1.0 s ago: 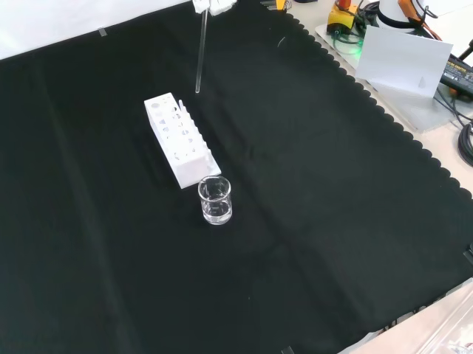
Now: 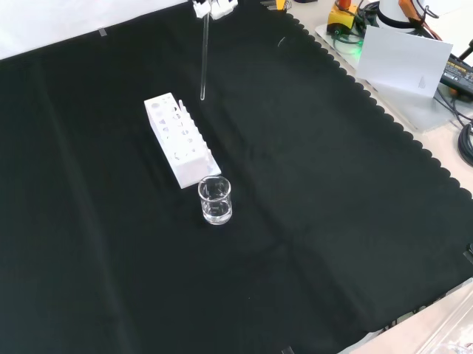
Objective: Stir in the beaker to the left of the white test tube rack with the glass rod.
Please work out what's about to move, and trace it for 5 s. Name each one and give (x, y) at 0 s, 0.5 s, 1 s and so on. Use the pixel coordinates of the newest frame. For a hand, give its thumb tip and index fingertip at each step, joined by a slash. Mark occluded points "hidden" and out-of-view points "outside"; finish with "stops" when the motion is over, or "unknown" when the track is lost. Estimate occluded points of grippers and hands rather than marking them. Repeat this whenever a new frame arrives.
glass rod: (205, 40) (211, 59) (216, 79) (221, 101) (222, 117) (220, 127) (221, 145) (216, 155) (213, 159) (216, 158) (225, 159)
five-fingered robot hand: (214, 14)/(202, 12) (221, 32)/(209, 31) (227, 50)/(216, 51) (233, 72)/(222, 74) (235, 86)/(224, 90) (232, 97)/(222, 101) (232, 115)/(222, 120) (225, 129)/(216, 135) (222, 135)/(212, 141) (225, 132)/(216, 138) (235, 134)/(226, 140)

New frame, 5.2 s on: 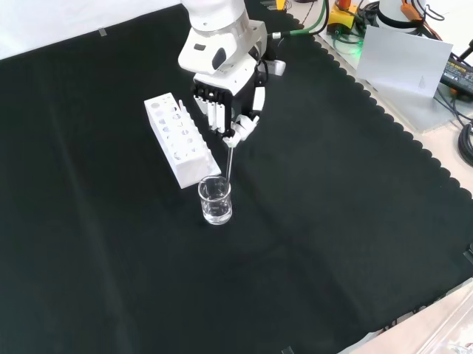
glass rod: (230, 161) (218, 157) (207, 154) (208, 157) (213, 162) (207, 162) (205, 156) (212, 158) (218, 166) (213, 164) (209, 155)
five-fingered robot hand: (240, 136)/(231, 142) (227, 132)/(218, 139) (214, 128)/(205, 135) (215, 133)/(206, 140) (220, 141)/(211, 148) (214, 142)/(204, 148) (212, 133)/(202, 140) (219, 135)/(210, 142) (226, 145)/(217, 152) (221, 143)/(212, 150) (216, 131)/(207, 138)

